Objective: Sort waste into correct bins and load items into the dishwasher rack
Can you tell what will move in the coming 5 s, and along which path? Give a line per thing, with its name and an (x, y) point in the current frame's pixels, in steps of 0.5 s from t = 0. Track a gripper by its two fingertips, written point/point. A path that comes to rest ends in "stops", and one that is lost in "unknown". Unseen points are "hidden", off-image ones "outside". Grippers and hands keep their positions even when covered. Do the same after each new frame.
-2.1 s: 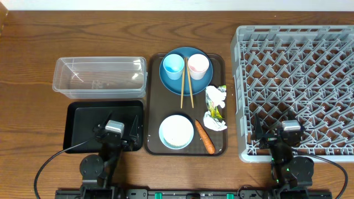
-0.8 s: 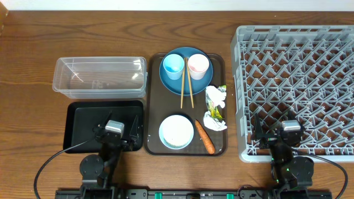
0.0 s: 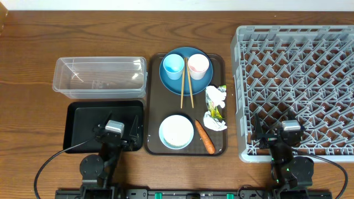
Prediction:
left gripper: (111, 112)/(137, 116) (114, 112)/(141, 117) (129, 108)/(152, 126) (144, 95)/(166, 110) (171, 94)/(187, 110) (202, 99)/(208, 123) (204, 119)/(226, 123) (204, 123)/(225, 123) (204, 122)/(225, 122) (205, 121)/(224, 121) (211, 122)/(217, 122)

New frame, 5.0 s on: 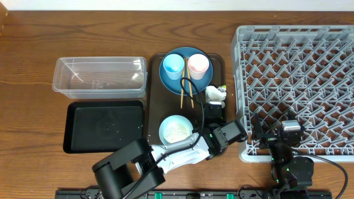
left gripper: (211, 122)/(217, 122) (212, 122)/(216, 122) (201, 116)/(206, 117) (188, 109)/(193, 110) (175, 102)/(180, 104) (137, 91)/(142, 92) (103, 81)/(110, 82) (110, 78)/(130, 83) (173, 91)/(192, 101) (202, 97)/(222, 102) (204, 98)/(222, 101)

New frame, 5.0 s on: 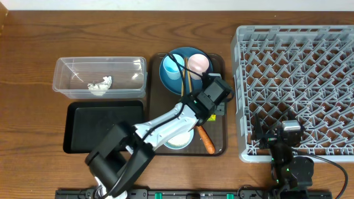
left gripper: (204, 98)/(222, 101) (208, 99)/(216, 100) (208, 98)/(212, 99) (183, 85)/(187, 87) (128, 73)/(132, 74) (126, 79)/(131, 80) (117, 76)/(138, 81) (156, 83)/(176, 93) (194, 105)/(213, 112) (199, 106)/(218, 110) (203, 106)/(216, 109)

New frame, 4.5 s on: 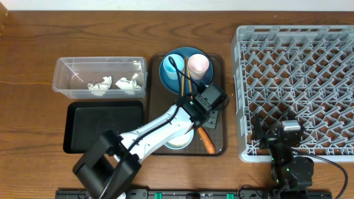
yellow-green foil wrapper: hidden hidden hidden hidden hidden (226, 84) (182, 63) (112, 56) (105, 74) (97, 75) (97, 75)
left gripper: (199, 106)/(218, 110) (203, 106)/(216, 109) (206, 106)/(213, 108) (209, 103)/(213, 105) (211, 99)/(215, 100) (213, 94)/(217, 96) (173, 76)/(177, 79) (109, 68)/(114, 69) (100, 78)/(111, 77) (111, 94)/(133, 90) (147, 117)/(164, 112)

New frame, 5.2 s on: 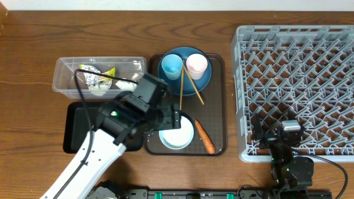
left gripper: (163, 125)/(179, 121) (183, 133)/(198, 132) (191, 136)/(207, 138) (193, 136)/(209, 138) (192, 135)/(208, 138) (191, 134)/(207, 137) (189, 132)/(206, 135) (188, 131)/(205, 133) (186, 130)/(202, 132) (185, 130)/(200, 132) (184, 130)/(199, 132)

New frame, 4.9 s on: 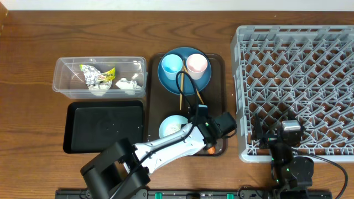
light blue bowl of rice: (176, 132) (176, 132) (176, 132) (176, 132) (176, 132) (173, 129) (167, 125) hidden (112, 113) (104, 115) (96, 116)
left gripper: (184, 130)/(199, 132) (184, 130)/(199, 132) (184, 130)/(199, 132) (186, 130)/(197, 132) (190, 131)/(195, 132) (188, 129)/(192, 130) (173, 122)/(177, 124) (146, 112)/(151, 114) (125, 109)/(129, 108) (109, 112)/(114, 109) (94, 115)/(98, 110)

